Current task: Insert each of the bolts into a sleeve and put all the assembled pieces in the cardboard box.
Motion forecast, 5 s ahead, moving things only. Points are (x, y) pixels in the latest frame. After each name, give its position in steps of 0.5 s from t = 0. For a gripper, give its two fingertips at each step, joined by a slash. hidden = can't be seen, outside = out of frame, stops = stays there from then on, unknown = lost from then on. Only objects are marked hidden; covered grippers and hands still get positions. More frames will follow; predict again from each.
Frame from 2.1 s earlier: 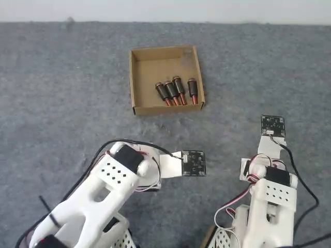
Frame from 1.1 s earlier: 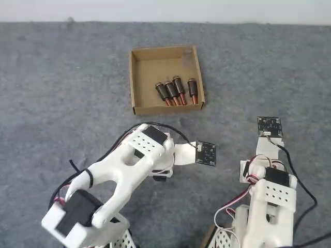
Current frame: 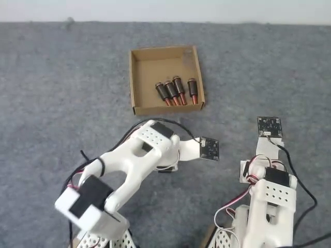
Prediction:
copper bolt: hidden hidden (149, 157) (137, 149) (116, 137) (100, 128) stops
black sleeve: hidden hidden hidden hidden hidden (220, 107) (197, 100) (185, 101) (180, 96) (177, 109) (179, 123)
left gripper: (165, 161)/(164, 170) (164, 158)/(167, 166) (154, 154)/(160, 160) (135, 145)/(142, 148) (113, 133)/(121, 133) (95, 126)/(104, 124) stops
right gripper: (249, 168)/(259, 168) (249, 169)/(259, 169) (249, 169)/(259, 169) (240, 155)/(250, 155) (227, 132)/(237, 131) (214, 105)/(225, 103) (191, 99)/(204, 96) (179, 100)/(192, 97) (174, 94)/(186, 91) (171, 108)/(183, 105) (173, 121)/(184, 118)

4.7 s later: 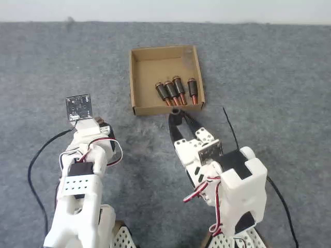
copper bolt: (100, 128) (100, 128) (107, 105) (138, 94) (159, 100) (164, 108) (162, 111) (162, 110) (162, 109) (164, 109) (167, 113)
black sleeve: (176, 117) (180, 127) (176, 129) (174, 131) stops
left gripper: (95, 126)/(104, 124) (95, 126)/(104, 124) (103, 101)/(112, 99) (134, 88)/(144, 88) (154, 95)/(164, 96) (159, 103)/(169, 105) (157, 106)/(167, 107) (157, 105)/(167, 107) (158, 104)/(167, 106) (159, 104)/(169, 106) (162, 107)/(172, 109)
right gripper: (171, 115)/(183, 112) (175, 126)/(186, 121) (171, 127)/(182, 123) (168, 129)/(179, 125) stops

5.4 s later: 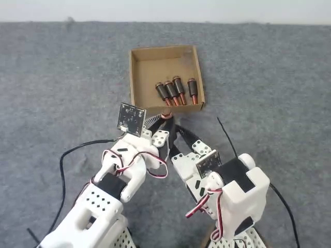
copper bolt: (167, 122) (170, 129) (174, 131) (175, 131) (176, 130) (177, 130) (181, 124) (188, 112) (184, 87) (183, 74) (184, 76)
black sleeve: (172, 132) (172, 132) (175, 132) (175, 131) (176, 130) (178, 129) (181, 123) (188, 110) (183, 84) (182, 71) (183, 72)
left gripper: (162, 117)/(172, 118) (162, 122)/(174, 126) (162, 123)/(179, 129) (153, 124)/(168, 130) (130, 125)/(140, 129) (106, 127)/(112, 129) (93, 132)/(96, 132) (93, 141)/(97, 141) (91, 144)/(94, 143) (92, 145)/(96, 145) (94, 145)/(97, 145)
right gripper: (166, 131)/(177, 127) (167, 131)/(178, 127) (169, 130)/(181, 126) (170, 129)/(181, 125) (171, 128)/(182, 124) (172, 128)/(184, 123) (175, 122)/(187, 118) (182, 110)/(194, 107) (177, 83)/(190, 80) (176, 69)/(188, 66) (178, 72)/(188, 69)

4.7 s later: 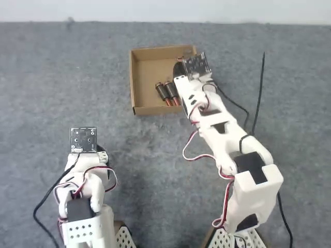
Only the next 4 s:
copper bolt: (183, 70) (185, 80) (182, 86) stops
black sleeve: (182, 67) (184, 76) (180, 82) stops
left gripper: (94, 145)/(97, 145) (94, 145)/(97, 145) (94, 145)/(97, 145) (94, 145)/(97, 145) (94, 145)/(97, 145) (94, 146)/(98, 146) (94, 147)/(98, 147) (100, 158)/(103, 158) (100, 159)/(104, 159)
right gripper: (176, 65)/(187, 63) (179, 76)/(189, 73) (175, 84)/(189, 79) (190, 90)/(203, 87) (204, 102)/(214, 99) (214, 131)/(221, 130) (223, 161)/(228, 161) (228, 171)/(232, 170) (228, 171)/(232, 170)

